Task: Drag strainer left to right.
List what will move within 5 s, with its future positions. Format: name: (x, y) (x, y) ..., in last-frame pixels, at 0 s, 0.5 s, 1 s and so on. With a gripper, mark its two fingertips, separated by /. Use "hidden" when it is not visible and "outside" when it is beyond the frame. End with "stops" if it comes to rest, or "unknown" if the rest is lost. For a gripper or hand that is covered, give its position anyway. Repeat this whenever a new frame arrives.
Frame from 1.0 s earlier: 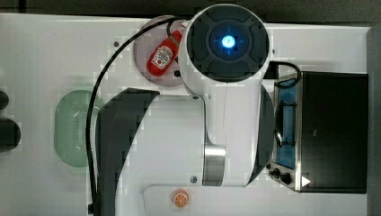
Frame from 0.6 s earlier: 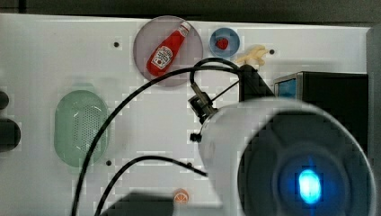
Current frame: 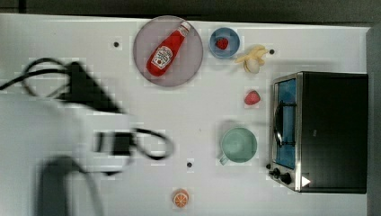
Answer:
green oval strainer: (82, 128) (82, 128) (82, 128) (82, 128) (88, 128) (97, 128) (106, 127) (130, 125) (154, 123) (175, 123) (196, 123)
robot gripper: (80, 137)/(83, 161) (33, 149)/(30, 163) (53, 145)/(68, 145) (83, 136)/(100, 132) (98, 133)/(112, 129) (110, 132)/(120, 129) (121, 131)/(127, 129) (147, 128)/(152, 127) (172, 126)/(177, 126) (195, 126)/(200, 126) (214, 126)/(220, 127)

